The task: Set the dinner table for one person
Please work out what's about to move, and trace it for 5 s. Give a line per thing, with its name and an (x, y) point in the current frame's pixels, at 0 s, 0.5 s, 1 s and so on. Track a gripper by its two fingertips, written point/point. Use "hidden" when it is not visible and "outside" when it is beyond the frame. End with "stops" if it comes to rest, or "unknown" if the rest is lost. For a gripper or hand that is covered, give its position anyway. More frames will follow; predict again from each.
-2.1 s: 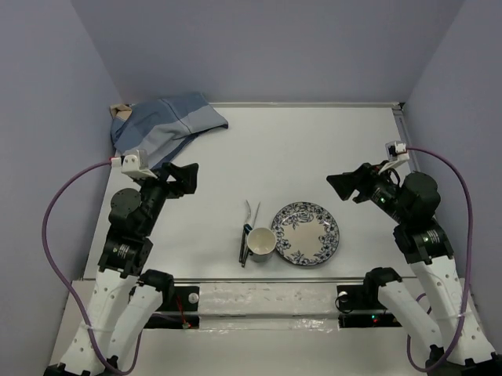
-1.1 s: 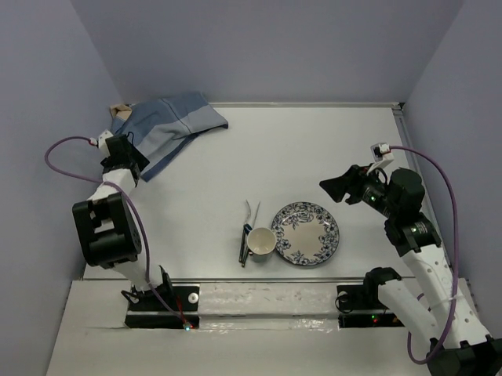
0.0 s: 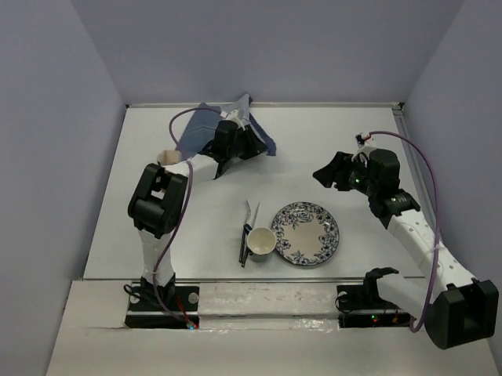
blue and tan striped placemat: (220, 137) (243, 159) (243, 159) (243, 159) (243, 159) (243, 159) (245, 157) (252, 147) (261, 138) (259, 136) (254, 123)
robot's left gripper: (261, 148)/(267, 146) (221, 163)/(236, 155) (198, 213)/(209, 200) (203, 224)/(210, 207) (206, 221)/(211, 205) (202, 220)/(206, 204) (201, 208)/(202, 206) (200, 147)/(200, 147) (187, 92)/(187, 92) (193, 80)/(193, 80) (200, 116)/(200, 116)
robot's right gripper: (313, 173)/(325, 174) (312, 165)/(325, 168) (307, 166)/(320, 171) (304, 162)/(316, 168) (297, 161)/(307, 167) (295, 165)/(304, 171) (295, 167)/(296, 168) (313, 135)/(313, 135) (350, 80)/(350, 80) (331, 72)/(331, 72) (332, 107)/(332, 107)

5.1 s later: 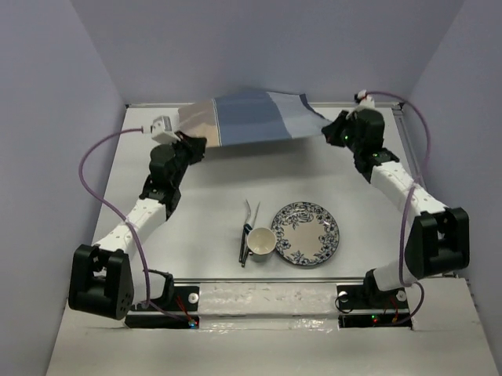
blue and tan striped placemat: (253, 121) (262, 151) (267, 157) stops
dark green mug: (261, 243) (261, 243) (261, 243) (261, 243) (261, 243) (261, 243) (263, 242) (267, 223) (290, 158) (320, 110) (320, 120)
robot's left gripper: (202, 138)/(203, 138) (187, 194)/(204, 181) (188, 203)/(203, 191) (194, 201)/(202, 195) (196, 198)/(196, 198) (185, 193)/(197, 184) (178, 163)/(200, 154) (175, 158)/(200, 156) (177, 159)/(204, 160) (185, 163)/(211, 167) (184, 164)/(211, 167)
robot's right gripper: (326, 128)/(326, 128) (322, 179)/(322, 179) (330, 191)/(330, 191) (332, 187)/(343, 193) (330, 197)/(341, 202) (295, 205)/(307, 204) (268, 234)/(280, 227) (277, 231)/(277, 231) (314, 122)/(314, 122) (336, 111)/(336, 111) (334, 118)/(334, 118)

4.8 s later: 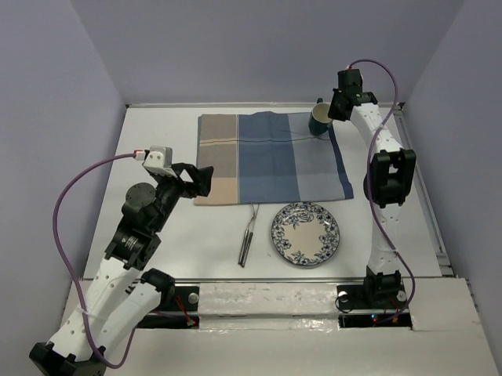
blue floral plate: (305, 233) (305, 233) (305, 233) (305, 233) (305, 233) (306, 234) (307, 229) (285, 183) (266, 146) (263, 151) (259, 156)
robot's left gripper: (185, 163)/(212, 167) (182, 163)/(209, 165) (178, 162)/(205, 163) (242, 193)/(259, 198) (270, 227)/(282, 228) (278, 231)/(284, 231) (281, 229)/(281, 229) (256, 176)/(256, 176) (242, 150)/(242, 150) (239, 154)/(239, 154) (229, 161)/(243, 150)
robot's right gripper: (335, 116)/(335, 116) (335, 120)/(335, 120) (328, 112)/(341, 116) (310, 175)/(322, 176) (318, 171)/(329, 171) (319, 173)/(330, 173) (320, 177)/(331, 176) (328, 171)/(340, 171) (324, 175)/(336, 175) (322, 178)/(334, 178) (312, 186)/(324, 185)

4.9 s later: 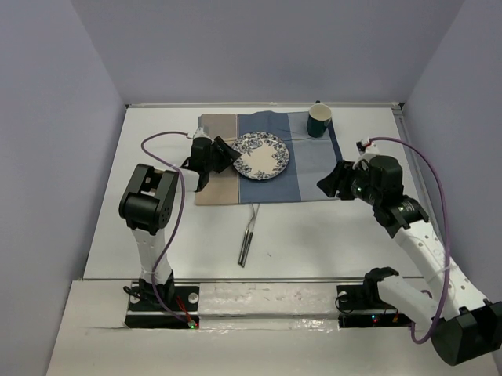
dark-handled fork: (246, 233) (246, 233) (246, 233) (246, 233) (246, 233) (244, 232) (243, 232) (242, 231) (248, 215) (255, 194) (261, 173)
robot's left gripper: (232, 160)/(241, 153) (217, 148)/(233, 138) (194, 144)/(218, 145) (181, 156)/(208, 158) stops
robot's right gripper: (317, 183)/(329, 183) (277, 213)/(286, 211) (255, 230)/(256, 229) (240, 231)/(245, 230) (242, 235)/(247, 234) (243, 235)/(247, 234) (240, 235)/(246, 233) (243, 235)/(243, 235) (245, 225)/(246, 224) (241, 194)/(242, 194) (261, 176)/(261, 176)

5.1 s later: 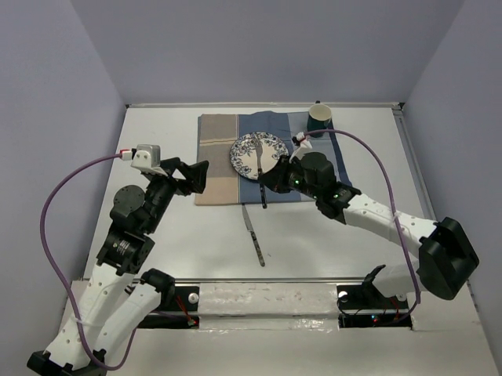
dark-handled fork: (261, 172) (234, 164) (210, 158) (211, 163) (215, 167) stops
robot's right gripper: (258, 178)/(259, 178) (226, 168)/(226, 168) (209, 164)/(209, 164) (210, 167)/(210, 167) (212, 170)/(215, 171) (211, 172)/(219, 173) (247, 203)/(257, 202) (255, 237)/(264, 234) (254, 240)/(259, 239) (254, 244)/(259, 241) (251, 247)/(257, 245)

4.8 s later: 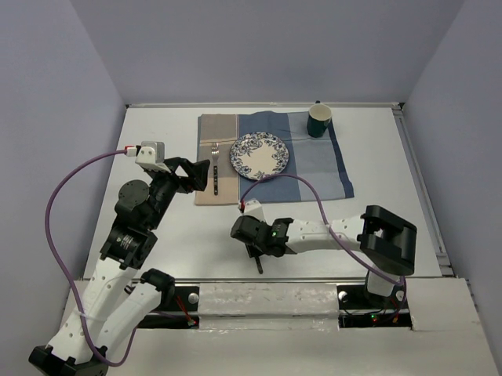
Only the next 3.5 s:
dark-handled knife: (253, 240) (262, 216) (271, 192) (286, 164) (301, 148) (301, 155) (301, 160) (301, 162)
robot's right gripper: (251, 246)/(257, 244) (252, 249)/(257, 247) (255, 242)/(256, 242) (287, 175)/(288, 175) (303, 156)/(304, 156) (303, 165)/(304, 165) (303, 167)/(305, 167) (299, 154)/(314, 155)

